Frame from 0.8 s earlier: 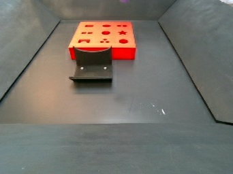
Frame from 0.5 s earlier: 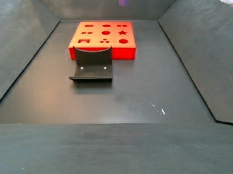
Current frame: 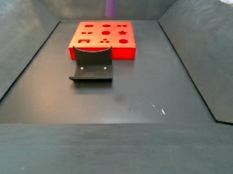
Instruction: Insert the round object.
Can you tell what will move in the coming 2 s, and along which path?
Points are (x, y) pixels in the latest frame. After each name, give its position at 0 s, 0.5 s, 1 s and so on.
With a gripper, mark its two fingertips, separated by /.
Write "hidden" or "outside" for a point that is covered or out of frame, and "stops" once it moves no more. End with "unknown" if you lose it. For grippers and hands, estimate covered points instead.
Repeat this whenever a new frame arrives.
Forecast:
purple cylinder peg: (111, 6) (105, 10) (108, 14) (109, 17) (105, 22)
robot gripper: outside outside (104, 1)/(116, 1) (104, 6)/(116, 6) (100, 12)/(111, 12)

